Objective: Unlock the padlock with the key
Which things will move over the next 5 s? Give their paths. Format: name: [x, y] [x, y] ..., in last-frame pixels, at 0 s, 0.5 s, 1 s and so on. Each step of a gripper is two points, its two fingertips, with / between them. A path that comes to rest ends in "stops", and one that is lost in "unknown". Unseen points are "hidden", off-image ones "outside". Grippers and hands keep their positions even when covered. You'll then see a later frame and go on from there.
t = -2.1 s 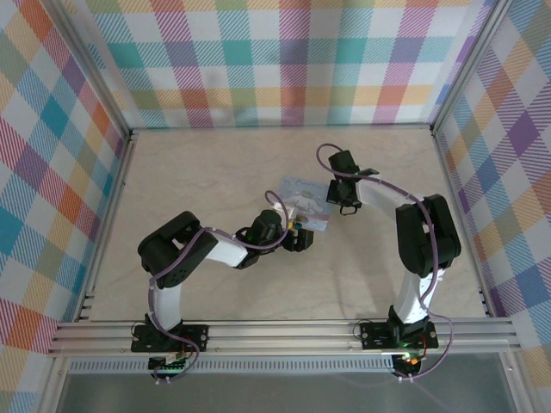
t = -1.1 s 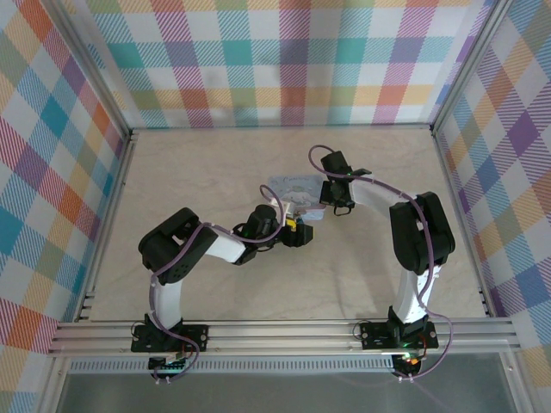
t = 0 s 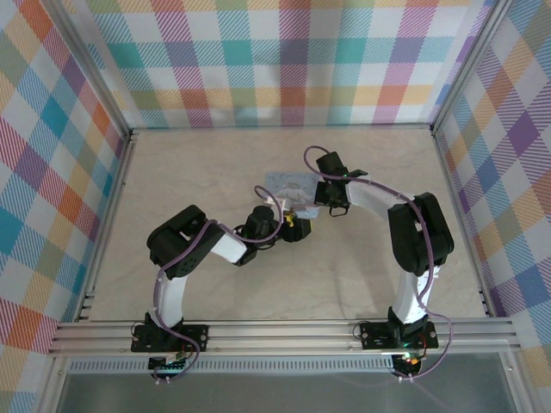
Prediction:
robot's left gripper: [296, 219]/[310, 222] [291, 221]/[300, 222] [293, 221]/[297, 221] [295, 220]/[297, 220] [292, 221]/[293, 220] [292, 215]/[293, 215] [293, 209]/[294, 208] [293, 204]/[295, 203] stops
robot's right gripper: [327, 199]/[327, 199] [327, 198]/[327, 198] [327, 199]/[328, 199] [328, 198]/[329, 198] [334, 200]/[335, 201] [325, 205]/[325, 205] [321, 206]/[321, 206] [313, 215]/[313, 215] [308, 217]/[308, 217] [303, 214]/[303, 214] [302, 213]/[302, 213]

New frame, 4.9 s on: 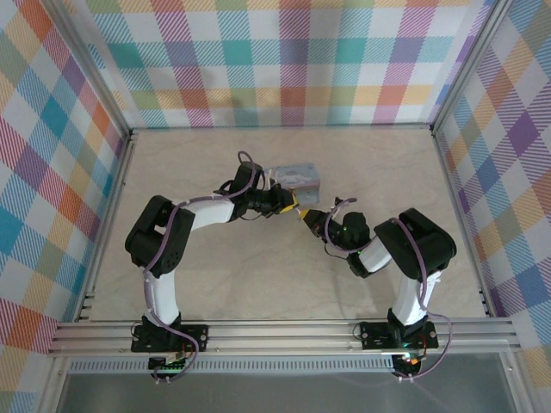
light blue cartoon tin box: [293, 185] [291, 182] [289, 179] [287, 177] [286, 175] stops
small silver key: [298, 212] [297, 208] [297, 205] [295, 200] [294, 197] [294, 195] stops
robot's left gripper: [294, 203]/[295, 202] [294, 202]/[295, 201] [293, 198]/[294, 197] [292, 193]/[293, 192] [291, 191]/[292, 190] [290, 189]/[291, 188] stops
robot's right gripper: [302, 213]/[302, 213] [301, 211]/[301, 211] [299, 206]/[299, 206] [298, 201]/[298, 201] [298, 198]/[298, 198] [299, 194]/[299, 194] [298, 192]/[298, 192] stops

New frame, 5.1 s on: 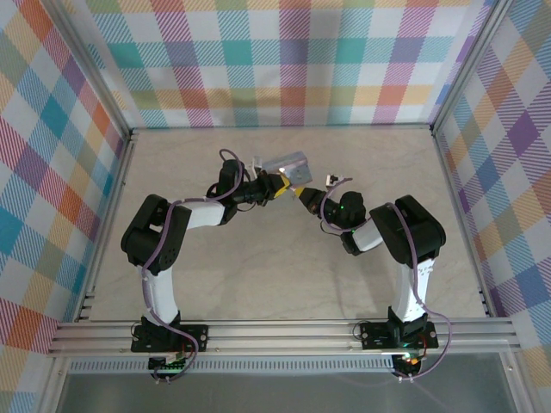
light blue cartoon tin box: [285, 172] [280, 169] [280, 170] [282, 173] [288, 179] [294, 182] stops
small silver key: [293, 193] [287, 189] [286, 189] [287, 192] [291, 202] [295, 208] hidden hidden hidden hidden hidden
robot's left gripper: [289, 186]/[290, 184] [284, 183]/[285, 182] [285, 181]/[285, 180] [285, 183]/[285, 182] [290, 198]/[290, 197] stops
robot's right gripper: [296, 190]/[296, 191] [289, 188]/[289, 188] [288, 184]/[288, 184] [287, 186]/[288, 186] [292, 203]/[293, 208] [298, 217]/[304, 221] [291, 211]/[301, 210] [289, 212]/[300, 209] [289, 208]/[299, 204] [290, 209]/[298, 206] [294, 208]/[294, 208]

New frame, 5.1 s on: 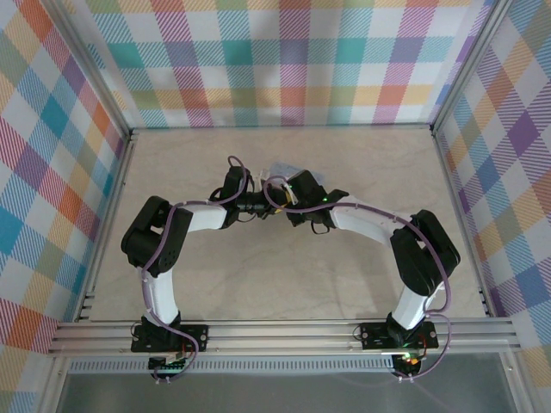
light blue cartoon tin box: [294, 186] [290, 191] [287, 194] stops
robot's left gripper: [291, 203]/[292, 202] [286, 216]/[287, 215] [273, 224]/[280, 220] [261, 184]/[274, 180] [263, 191]/[276, 188] [258, 205]/[270, 200] stops
robot's right gripper: [293, 210]/[295, 209] [293, 226]/[302, 222] [292, 222]/[305, 220] [304, 210]/[320, 212] [305, 202]/[320, 206] [299, 191]/[314, 193] [306, 210]/[320, 208] [291, 233]/[304, 229] [285, 230]/[297, 226] [291, 229]/[297, 228] [292, 229]/[294, 229]

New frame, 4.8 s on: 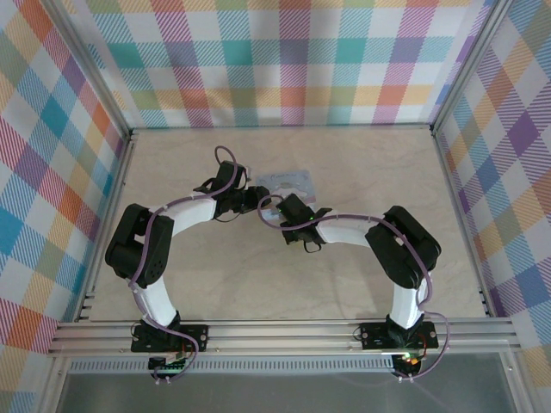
robot's left gripper: [258, 204]/[269, 200] [257, 203]/[268, 200] [256, 203]/[267, 199] [257, 203]/[267, 199] [255, 202]/[266, 198] [246, 194]/[258, 188] [233, 205]/[248, 199] [231, 207]/[247, 200] [231, 208]/[246, 201] [228, 208]/[245, 201] [189, 192]/[218, 183]
robot's right gripper: [292, 229]/[294, 228] [293, 230]/[294, 229] [292, 230]/[293, 229] [286, 227]/[286, 226] [284, 224]/[285, 223] [296, 216]/[297, 215] [345, 202]/[347, 202] [355, 215]/[356, 215] [351, 217]/[352, 217] [343, 215]/[356, 212] [359, 198]/[391, 199]

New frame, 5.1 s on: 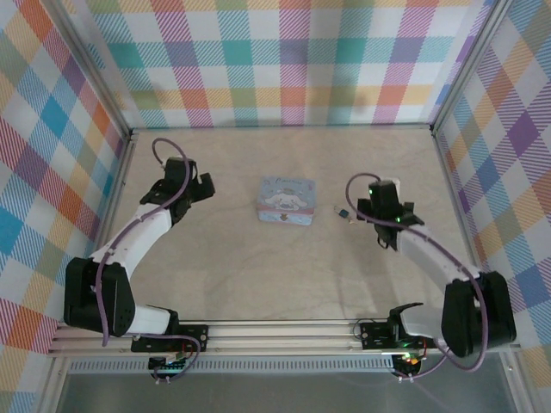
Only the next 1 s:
robot's left gripper: [173, 192]/[203, 183] [165, 209]/[194, 203] [172, 206]/[201, 202]

